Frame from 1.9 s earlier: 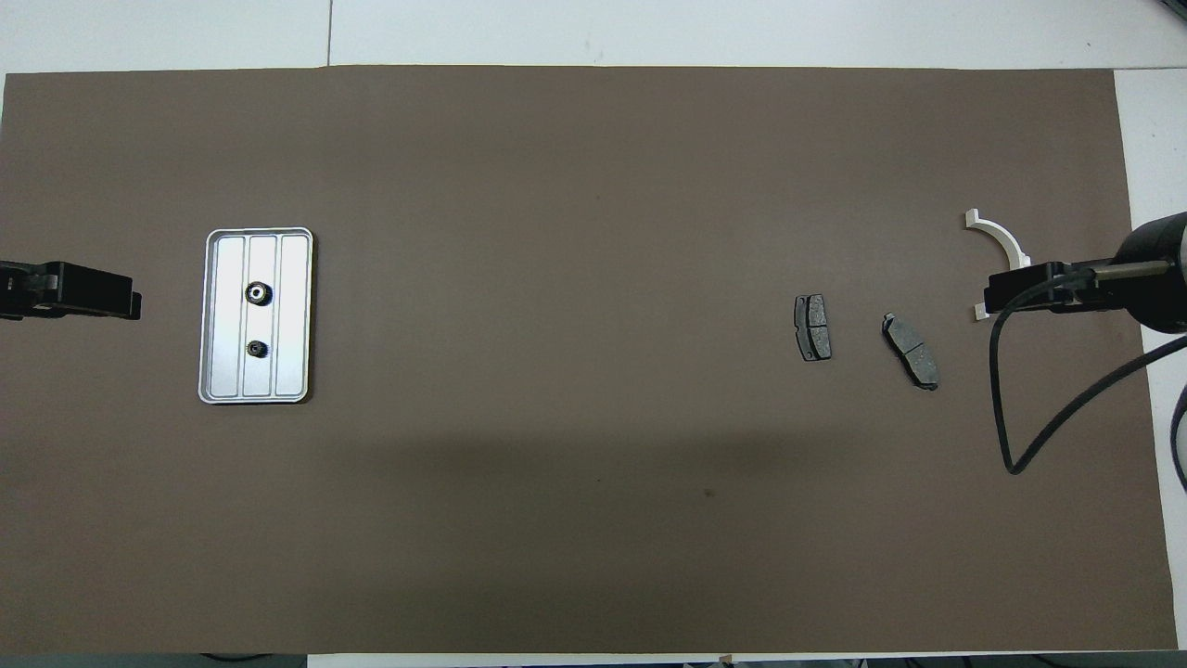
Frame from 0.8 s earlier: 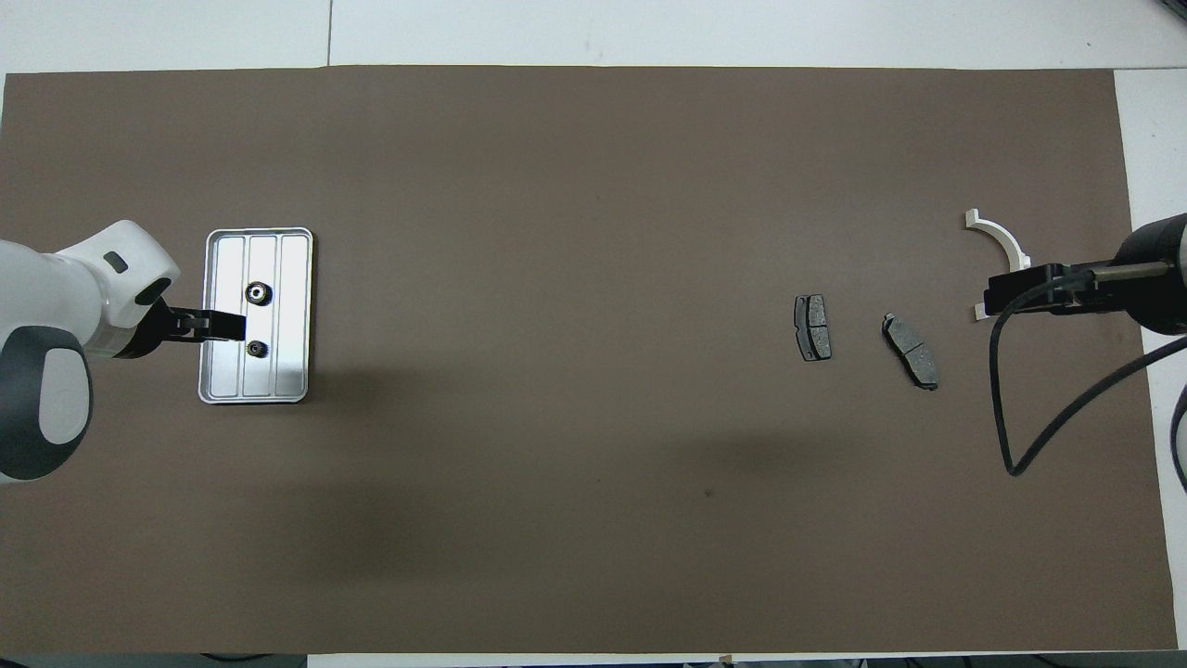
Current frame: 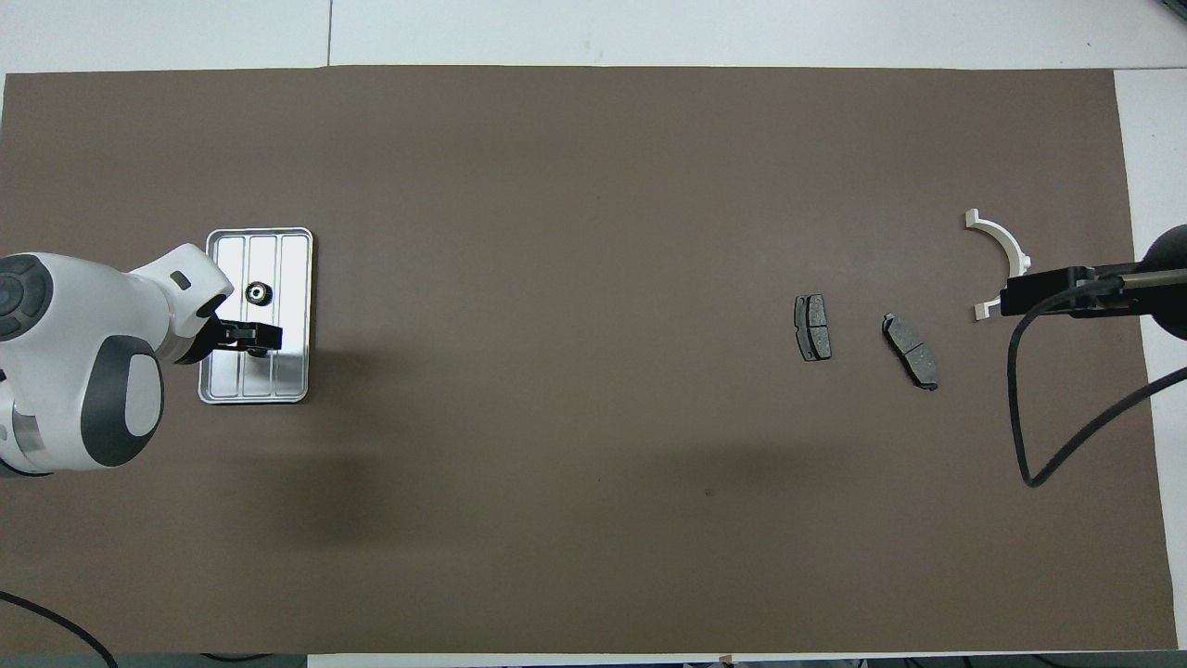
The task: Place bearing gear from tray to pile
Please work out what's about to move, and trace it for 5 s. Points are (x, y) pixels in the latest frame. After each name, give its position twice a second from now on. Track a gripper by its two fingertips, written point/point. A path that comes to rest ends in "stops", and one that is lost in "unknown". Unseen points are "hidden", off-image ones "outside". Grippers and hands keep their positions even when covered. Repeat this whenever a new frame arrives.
small black bearing gear: (256, 349) (256, 349) (256, 349) (256, 349) (325, 289) hidden hidden hidden (555, 334) (555, 334) hidden
robot's left gripper: (268, 338)/(206, 337) (279, 345)/(219, 345) (277, 350)/(225, 350) (262, 347)/(244, 347) (321, 281)/(301, 285) (542, 339)/(525, 345) (564, 325)/(548, 332) (564, 331)/(545, 338) (490, 271)/(419, 295) (197, 218)/(118, 233) (275, 246)/(209, 255)
robot's right gripper: (1117, 300)/(1010, 302) (1099, 312)/(995, 313) (986, 309)/(901, 309) (904, 293)/(830, 293) (901, 293)/(828, 292) (906, 288)/(832, 287) (906, 288)/(833, 286) (902, 288)/(829, 287) (886, 293)/(812, 289) (759, 331)/(689, 314) (643, 360)/(576, 337)

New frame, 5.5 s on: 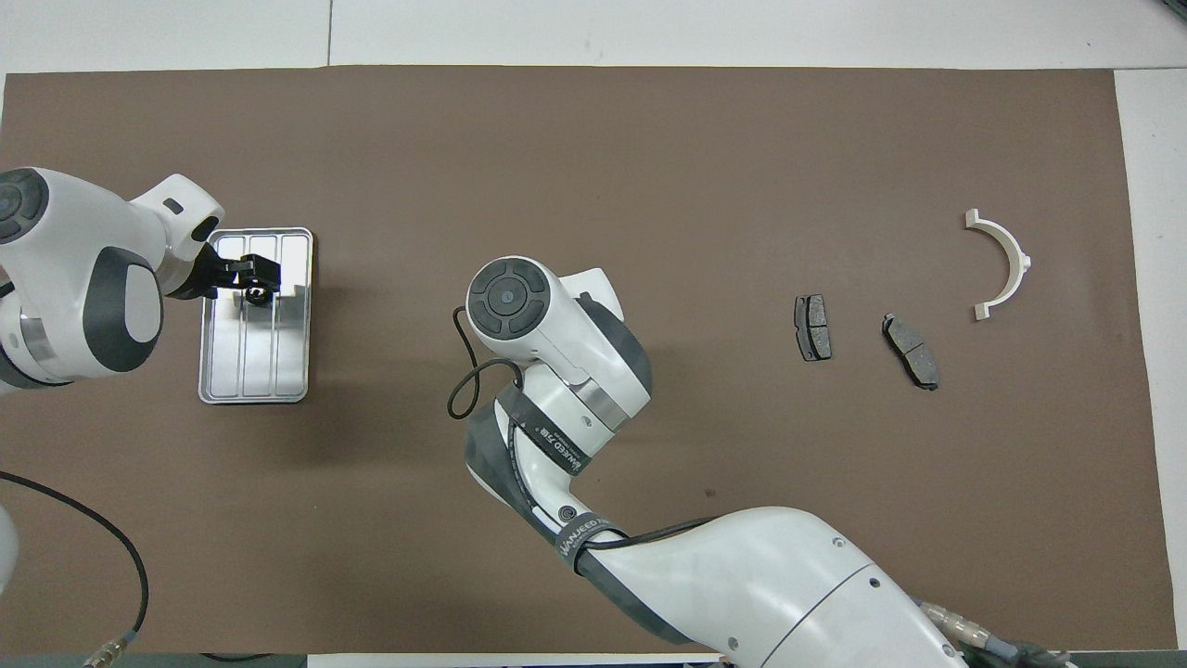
large black bearing gear: (258, 293) (258, 293) (258, 293) (258, 293) (256, 291) (239, 264) (231, 236) (275, 238) hidden hidden hidden
robot's left gripper: (269, 281)/(211, 288) (279, 289)/(220, 296) (280, 287)/(222, 294) (283, 292)/(226, 298) (266, 291)/(243, 294) (241, 257)/(215, 260) (257, 235)/(229, 240) (520, 302)/(494, 310) (589, 318)/(566, 327) (588, 326)/(565, 334) (593, 328)/(555, 341)
robot's right gripper: (590, 358)/(531, 335) (588, 349)/(533, 319) (581, 340)/(533, 309) (579, 343)/(537, 316) (564, 332)/(550, 323) (586, 327)/(573, 319) (787, 238)/(768, 237) (886, 218)/(868, 221) (880, 226)/(864, 229) (881, 223)/(861, 227) (900, 216)/(837, 230)

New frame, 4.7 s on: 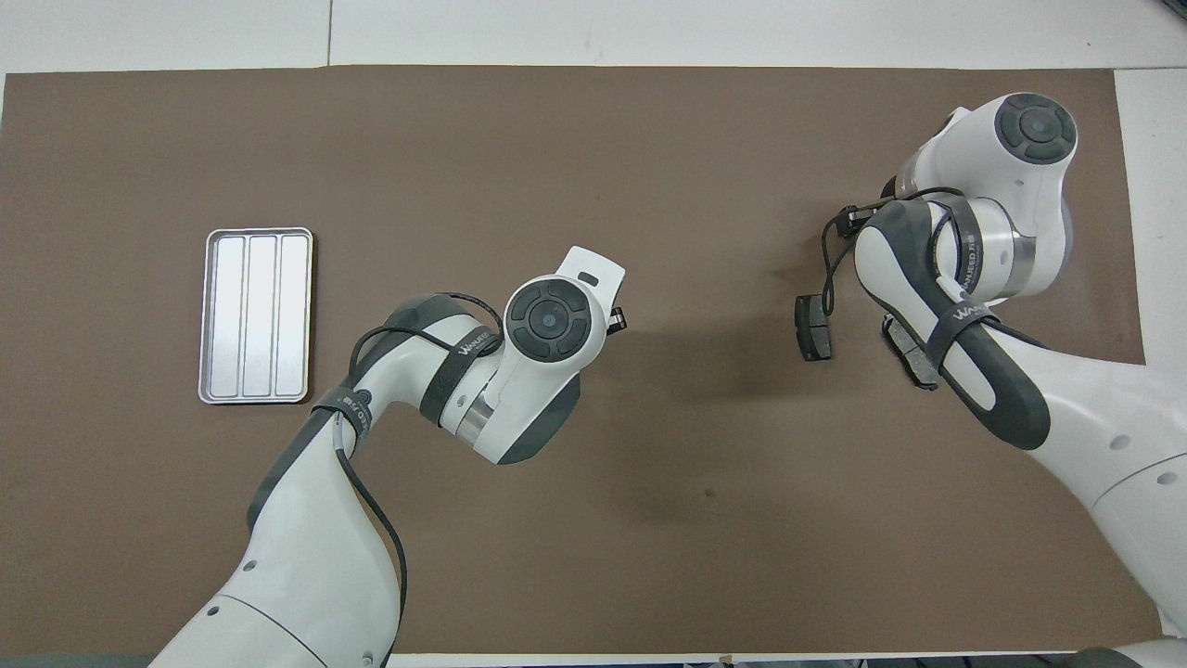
robot's left gripper: (585, 332)/(563, 340) (601, 318)/(543, 338) (506, 235)/(441, 261) (267, 167)/(182, 194) (128, 152)/(40, 185) (102, 171)/(7, 203) (58, 269)/outside (73, 294)/outside (85, 297)/outside (109, 310)/(4, 321) (131, 314)/(28, 322)
robot's right gripper: (892, 221)/(850, 229) (894, 214)/(828, 229) (792, 253)/(720, 247) (690, 305)/(623, 281) (604, 351)/(549, 318) (598, 343)/(546, 308) (600, 348)/(553, 316) (588, 334)/(569, 321) (648, 305)/(626, 295) (858, 219)/(831, 221) (932, 208)/(909, 214)

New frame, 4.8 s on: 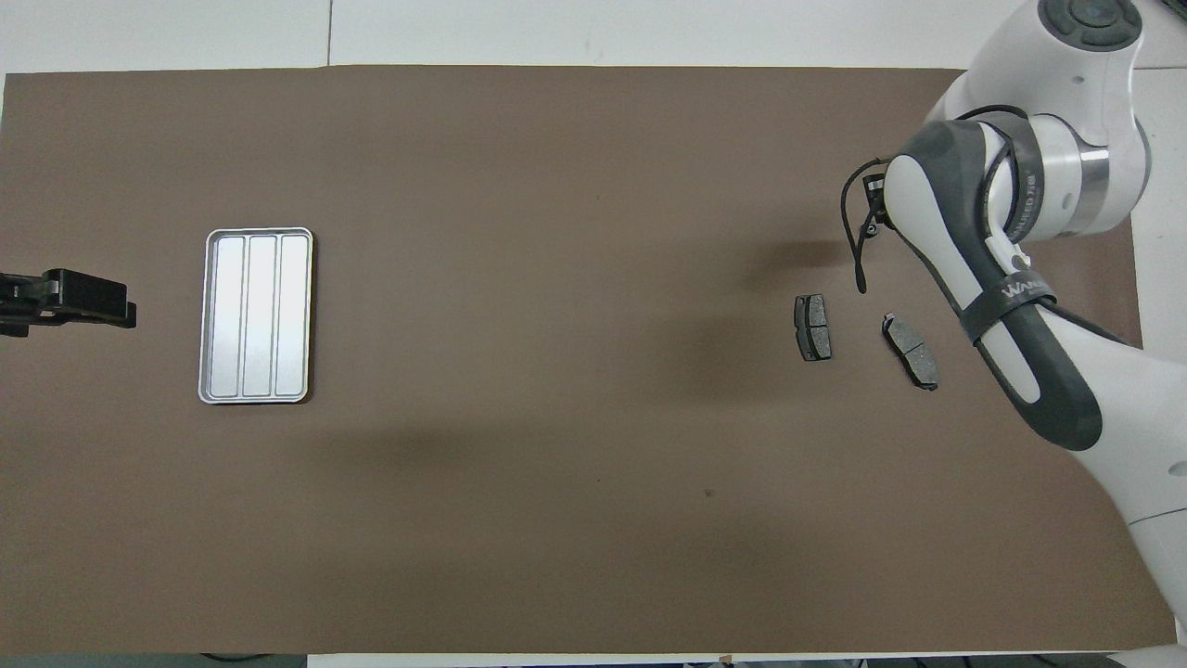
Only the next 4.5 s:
robot's right gripper: (927, 207)/(902, 212) (931, 214)/(908, 220) (927, 216)/(904, 222) (952, 198)/(891, 217) (986, 183)/(917, 204) (992, 180)/(922, 202) (1087, 232)/(991, 246) (1153, 346)/(1038, 354) (1146, 350)/(1032, 358) (1144, 350)/(1031, 359)

